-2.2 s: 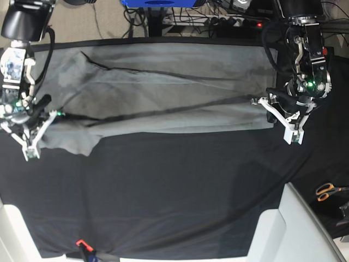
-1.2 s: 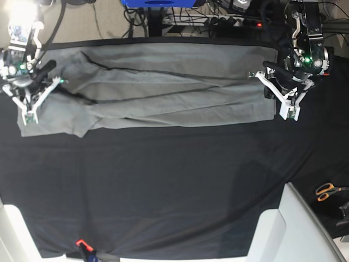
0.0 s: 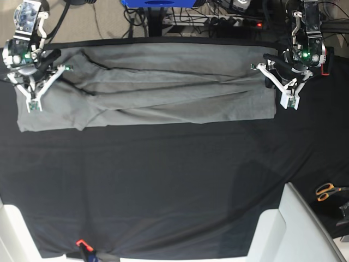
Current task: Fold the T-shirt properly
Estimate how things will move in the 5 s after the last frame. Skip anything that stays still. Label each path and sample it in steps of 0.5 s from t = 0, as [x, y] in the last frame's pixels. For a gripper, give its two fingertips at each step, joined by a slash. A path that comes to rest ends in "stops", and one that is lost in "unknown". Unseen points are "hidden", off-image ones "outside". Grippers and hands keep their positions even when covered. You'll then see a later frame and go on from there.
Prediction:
robot's left gripper: [269, 86]/[268, 86] [269, 85]/[268, 85] [270, 87]/[269, 87] [270, 86]/[269, 86] [296, 92]/[264, 88] [259, 95]/[259, 95] [258, 93]/[258, 93] [264, 90]/[264, 90] [270, 91]/[270, 91] stops
robot's right gripper: [46, 90]/[46, 90] [50, 87]/[49, 87] [44, 98]/[27, 97] [40, 102]/[23, 100] [40, 102]/[23, 100] [55, 116]/[45, 116] [76, 116]/[76, 116] [95, 107]/[95, 107] [89, 97]/[89, 97] [101, 104]/[101, 104] [100, 109]/[100, 109]

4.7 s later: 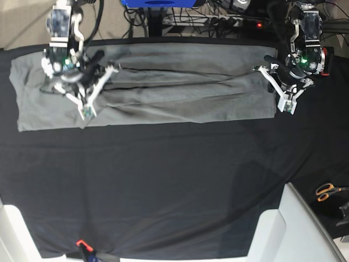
grey T-shirt: [143, 85] [143, 85] [143, 85] [143, 85] [143, 85] [142, 86] [142, 86] [142, 86] [142, 86] [146, 87] [155, 88]
robot's left gripper: [270, 91]/[270, 91] [270, 91]/[270, 91] [270, 91]/[270, 91] [271, 91]/[271, 91] [271, 90]/[271, 90] [271, 89]/[271, 89] [274, 93]/[274, 93] [308, 79]/[307, 79] [304, 82]/[281, 86] [271, 92]/[247, 92] [260, 88]/[259, 89]
robot's right gripper: [100, 96]/[100, 96] [101, 118]/[101, 118] [97, 111]/[97, 111] [96, 99]/[95, 99] [47, 130]/[46, 130] [40, 123]/[40, 123] [29, 119]/[29, 119] [20, 114]/[20, 114] [27, 103]/[27, 103] [31, 102]/[31, 102] [31, 102]/[30, 102]

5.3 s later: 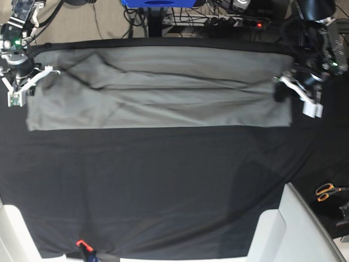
grey T-shirt: [159, 88] [151, 87] [143, 86] [138, 87] [134, 87] stops
robot's left gripper: [277, 100]/[276, 100] [272, 91]/[270, 90] [212, 84]/[210, 83] [185, 98]/[183, 97] [172, 96]/[170, 95] [168, 94]/[166, 93] [165, 94]/[163, 92] [159, 99]/[137, 78] [145, 125]/[123, 101] [276, 79]/[276, 79] [309, 80]/[309, 80]
robot's right gripper: [31, 97]/[31, 97] [31, 99]/[31, 99] [31, 99]/[31, 99] [31, 100]/[31, 100] [31, 100]/[31, 100] [31, 99]/[31, 99] [30, 99]/[30, 99] [30, 99]/[30, 99] [25, 107]/[25, 107] [10, 120]/[1, 111] [24, 101]/[15, 89]

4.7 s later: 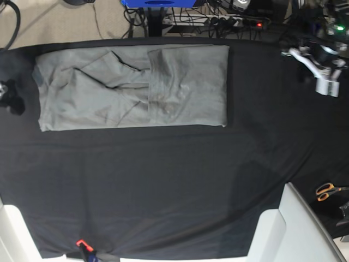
grey T-shirt: [133, 87] [133, 87] [134, 87] [132, 87] [127, 88] [121, 90] [116, 92] [123, 91] [130, 90] [137, 89] [140, 89]
robot's left gripper: [300, 81]/[300, 81] [309, 80]/[309, 80] [309, 80]/[309, 80] [307, 73]/[307, 73] [307, 73]/[307, 73] [309, 74]/[309, 74] [308, 74]/[308, 74] [308, 74]/[308, 74] [310, 71]/[310, 71] stops
robot's right gripper: [16, 117]/[7, 110] [31, 101]/[22, 90] [58, 95]/[46, 87] [67, 100]/[55, 93] [56, 96]/[55, 95] [28, 108]/[27, 108] [64, 115]/[61, 114] [106, 100]/[102, 100] [135, 97]/[132, 97] [139, 97]/[136, 97] [144, 95]/[141, 96]

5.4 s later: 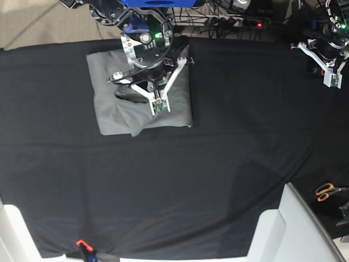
robot's left gripper: [310, 71]/[310, 71] [310, 71]/[310, 71] [310, 70]/[310, 70] [310, 68]/[310, 68] [311, 71]/[311, 71] [310, 70]/[310, 70] [311, 69]/[311, 69] [311, 70]/[311, 70] [311, 70]/[311, 70] [265, 73]/[265, 73] [231, 84]/[204, 76]
robot's right gripper: [157, 93]/[153, 94] [160, 96]/[157, 97] [175, 87]/[159, 90] [202, 79]/[189, 87] [205, 112]/[190, 125] [128, 99]/[127, 99] [151, 101]/[151, 101] [172, 112]/[172, 112] [187, 115]/[187, 115] [111, 107]/[111, 107] [73, 105]/[73, 105]

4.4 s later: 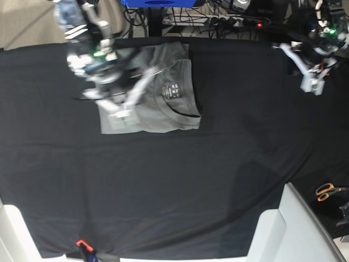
grey T-shirt: [145, 89] [145, 89] [145, 89] [144, 89] [143, 90] [144, 90] [158, 90] [155, 98] [146, 110] [151, 123] [144, 116]
robot's left gripper: [291, 73]/[291, 73] [234, 82]/[213, 76] [210, 78]/[187, 68] [201, 84]/[178, 77] [175, 95]/[153, 89] [167, 89]/[164, 88] [180, 87]/[177, 86] [169, 110]/[167, 106] [155, 120]/[155, 115] [156, 150]/[157, 145] [145, 130]/[147, 126]
robot's right gripper: [141, 105]/[140, 105] [75, 111]/[75, 111] [73, 98]/[73, 98] [72, 98]/[72, 98] [72, 98]/[71, 98] [67, 99]/[67, 99] [66, 99]/[66, 99] [67, 99]/[67, 99] [68, 99]/[67, 99] [67, 105]/[66, 105] [59, 108]/[59, 108]

